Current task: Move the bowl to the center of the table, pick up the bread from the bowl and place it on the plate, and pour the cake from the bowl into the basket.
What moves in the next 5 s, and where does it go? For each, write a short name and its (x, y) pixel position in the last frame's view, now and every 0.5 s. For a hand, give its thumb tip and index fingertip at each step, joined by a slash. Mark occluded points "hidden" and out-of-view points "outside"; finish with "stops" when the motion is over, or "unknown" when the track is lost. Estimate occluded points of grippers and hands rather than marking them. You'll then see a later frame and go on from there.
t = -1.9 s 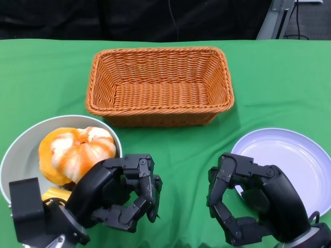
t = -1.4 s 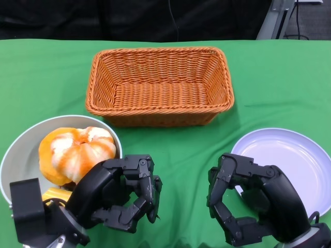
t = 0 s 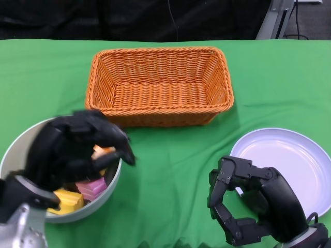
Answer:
gray bowl: (61, 169) (61, 169) (61, 169) (61, 169) (61, 169) (66, 168) (73, 168) (97, 168) (127, 168) (146, 168) (154, 167)
white and orange striped bread: (83, 154) (83, 154) (83, 154) (83, 154) (83, 154) (88, 154) (95, 153) (116, 153) (143, 152) (161, 151) (168, 150)
orange ring-shaped bread: hidden (68, 156) (68, 156) (68, 156) (68, 156) (73, 156) (79, 155) (101, 155) (127, 155) (143, 155) (149, 155)
yellow cake slice: (62, 201) (62, 201) (62, 201) (62, 201) (62, 201) (67, 201) (74, 200) (102, 201) (132, 200) (148, 200) (157, 200)
purple-pink cake slice: (91, 188) (91, 188) (91, 188) (91, 188) (91, 188) (96, 187) (103, 187) (130, 185) (161, 185) (178, 184) (186, 181)
left robot hand: (122, 153)/(133, 163) (58, 103)/(63, 71) (16, 93)/(17, 54) (1, 127)/(6, 89) (18, 123)/(2, 92) (29, 122)/(4, 95) (36, 123)/(6, 100) (64, 134)/(36, 106) (95, 139)/(67, 108) (112, 140)/(85, 107) (120, 140)/(95, 107)
right robot hand: (213, 200)/(209, 207) (213, 199)/(210, 206) (214, 197)/(210, 204) (214, 195)/(211, 202) (215, 193)/(211, 199) stops

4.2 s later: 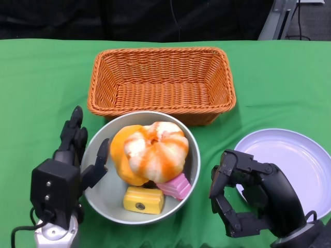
gray bowl: (141, 168) (149, 168) (158, 167) (164, 167) stops
white and orange striped bread: (156, 152) (164, 151) (171, 149) (177, 148) stops
orange ring-shaped bread: (139, 154) (145, 155) (152, 156) (157, 156) stops
yellow cake slice: (143, 200) (152, 200) (160, 200) (167, 200) stops
purple-pink cake slice: (174, 185) (181, 183) (189, 181) (194, 179) stops
left robot hand: (108, 139)/(79, 107) (116, 140)/(89, 107) (123, 141)/(100, 107) (125, 138)/(106, 105) (102, 120)/(97, 95) (89, 109)/(92, 91) (89, 109)/(93, 97) (96, 109)/(100, 99) (101, 109)/(106, 98) (105, 108)/(109, 97) (107, 108)/(112, 97)
right robot hand: (215, 192)/(211, 198) (215, 192)/(211, 198) (215, 193)/(211, 198) (215, 193)/(211, 198) (217, 192)/(213, 197) (215, 194)/(207, 187) (205, 200)/(187, 166) (197, 184)/(179, 138) (194, 170)/(176, 125) (195, 176)/(176, 131) (192, 184)/(171, 137)

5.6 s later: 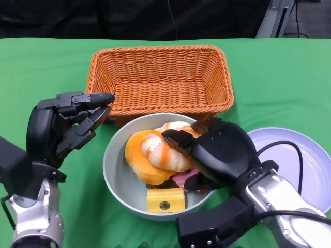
white and orange striped bread: (171, 147) (169, 147) (167, 147) (171, 138) (175, 130) (195, 129) (240, 142) (264, 153) (278, 158) (277, 170) (273, 181)
left robot hand: (110, 107)/(114, 97) (112, 111)/(118, 101) (115, 111)/(121, 102) (113, 112)/(118, 103) (110, 113)/(115, 104) (107, 113)/(111, 105) (101, 113)/(105, 104) (98, 112)/(103, 104) stops
right robot hand: (185, 184)/(161, 134) (180, 172)/(159, 136) (179, 170)/(159, 138) (182, 164)/(164, 132) (185, 158)/(169, 125) (202, 160)/(190, 126) (243, 173)/(235, 137) (264, 182)/(258, 148) (276, 184)/(272, 152) (278, 193)/(272, 159) (274, 202)/(265, 159)

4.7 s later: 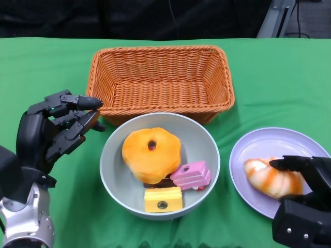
white and orange striped bread: (274, 178) (272, 183) (271, 187) stops
yellow cake slice: (163, 199) (163, 199) (163, 199) (163, 199) (163, 199) (163, 199) (163, 199) (163, 199) (161, 197) (158, 194) (156, 194)
right robot hand: (277, 200)/(269, 163) (273, 204)/(261, 157) (268, 207)/(253, 151) (243, 200)/(225, 144) (214, 189)/(192, 137) (197, 181)/(175, 134) (190, 175)/(170, 133) (182, 176)/(161, 135) (176, 175)/(154, 137) (171, 175)/(148, 139) (168, 176)/(145, 140)

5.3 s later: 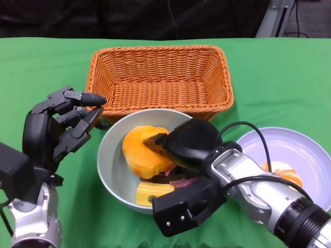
orange ring-shaped bread: (151, 151) (150, 152) (150, 153) (149, 154) (146, 150) (146, 142) (163, 139) (202, 132) (223, 132) (238, 132) (259, 134)
left robot hand: (102, 107)/(106, 101) (101, 106)/(105, 99) (102, 105)/(105, 98) (102, 104)/(106, 98) (102, 104)/(106, 97) (97, 101)/(101, 94) (93, 99)/(96, 92) (90, 100)/(93, 93) (89, 102)/(93, 95) (89, 103)/(93, 95) (89, 105)/(92, 97)
right robot hand: (167, 176)/(143, 142) (166, 173)/(142, 144) (167, 169)/(143, 145) (164, 169)/(143, 146) (162, 166)/(142, 143) (165, 160)/(142, 134) (184, 160)/(160, 132) (222, 153)/(200, 121) (245, 153)/(220, 125) (259, 154)/(235, 125) (279, 157)/(256, 127)

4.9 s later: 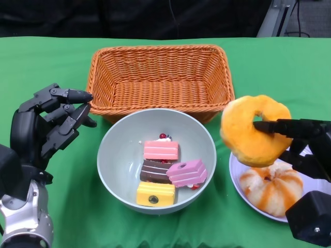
orange ring-shaped bread: (257, 131) (269, 145) (272, 156) (273, 157) (276, 152) (277, 150) (278, 149) (278, 148) (274, 151) stops
left robot hand: (89, 104)/(93, 97) (88, 105)/(92, 99) (87, 105)/(90, 98) (86, 104)/(88, 98) (87, 106)/(90, 100) (87, 107)/(90, 100) (87, 108)/(90, 101) (87, 108)/(90, 101) (87, 108)/(90, 102) (87, 109)/(90, 102) (84, 132)/(92, 101)
right robot hand: (277, 154)/(253, 124) (289, 167)/(266, 137) (291, 179)/(268, 150) (291, 178)/(271, 150) (296, 165)/(275, 144) (296, 169)/(275, 138) (295, 173)/(274, 132) (290, 171)/(271, 125) (266, 149)/(259, 112) (260, 134)/(257, 120) (263, 134)/(253, 150)

